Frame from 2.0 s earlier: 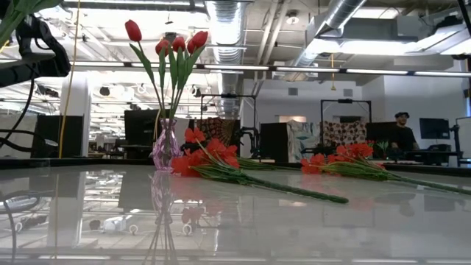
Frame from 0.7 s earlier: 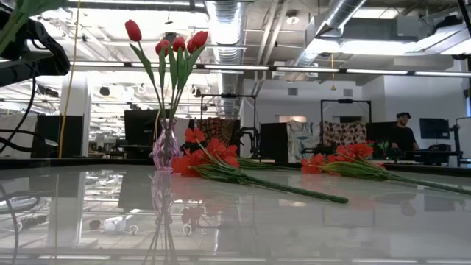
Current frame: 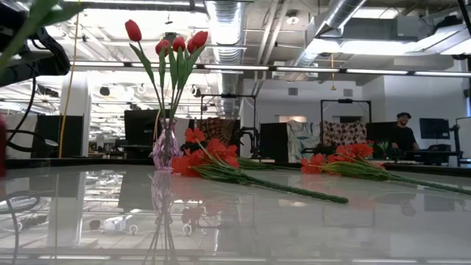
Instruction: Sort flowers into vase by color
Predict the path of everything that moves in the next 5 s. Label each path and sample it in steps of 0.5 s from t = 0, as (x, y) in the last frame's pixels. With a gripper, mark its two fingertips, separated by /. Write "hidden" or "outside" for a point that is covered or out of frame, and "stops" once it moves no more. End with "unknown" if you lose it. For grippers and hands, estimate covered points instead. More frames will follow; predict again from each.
red glass vase: (1, 144) (16, 134) (23, 134) (27, 135) (26, 134) (13, 133) (10, 132) (20, 132) (21, 132) (12, 131) (19, 131)
bunch of leafy tulip stems: (29, 21) (40, 38) (47, 40) (51, 41) (50, 41) (40, 38) (35, 38) (43, 38) (45, 38) (35, 37) (44, 38)
flower with thick green stem: hidden (3, 59) (8, 54) (9, 55) (7, 61) hidden (4, 55) (6, 43) (6, 43) (2, 53) (5, 44)

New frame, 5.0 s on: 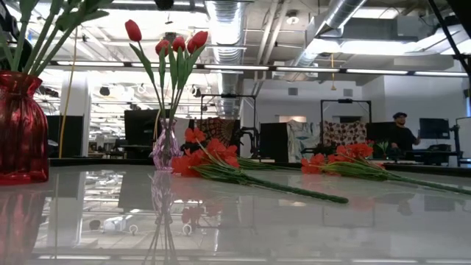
red glass vase: (19, 131) (19, 131) (19, 131) (19, 131) (19, 131) (19, 131) (21, 132) (32, 133) stops
bunch of leafy tulip stems: (44, 38) (44, 38) (44, 38) (44, 38) (44, 38) (44, 38) (45, 39) (51, 43) (57, 46) stops
flower with thick green stem: (5, 44) (5, 44) (5, 44) (5, 44) (6, 43) (7, 43) (9, 41) (16, 41) (19, 44) stops
robot's right gripper: outside outside outside outside outside outside outside outside/(26, 8) outside/(38, 19) outside/(26, 10) outside/(26, 17)

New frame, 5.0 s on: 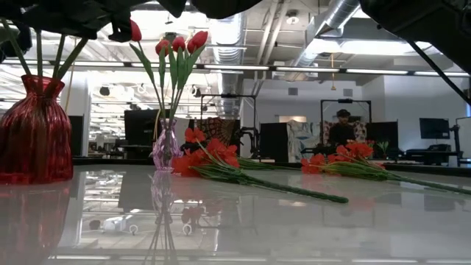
robot's right gripper: outside/(26, 17) outside/(3, 9) outside/(2, 10) (1, 7)/(5, 8) (2, 5)/(5, 7) outside outside outside outside outside outside

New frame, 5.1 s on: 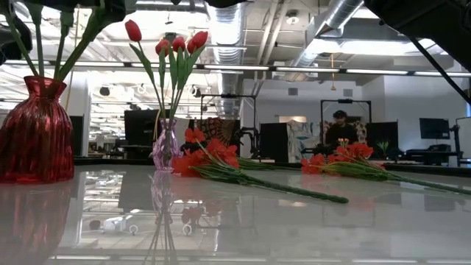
flower with thick green stem: (20, 43) (20, 43) (26, 40) (25, 31) hidden hidden hidden hidden hidden hidden hidden

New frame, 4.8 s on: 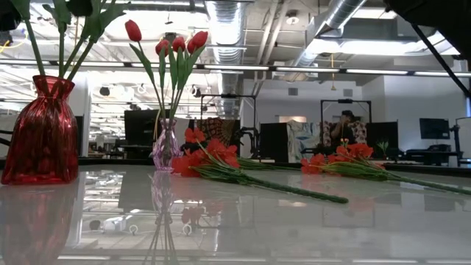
flower with thick green stem: hidden (15, 77) (4, 57) hidden hidden (33, 136) (38, 69) (40, 24) (45, 9) (49, 17) (49, 26)

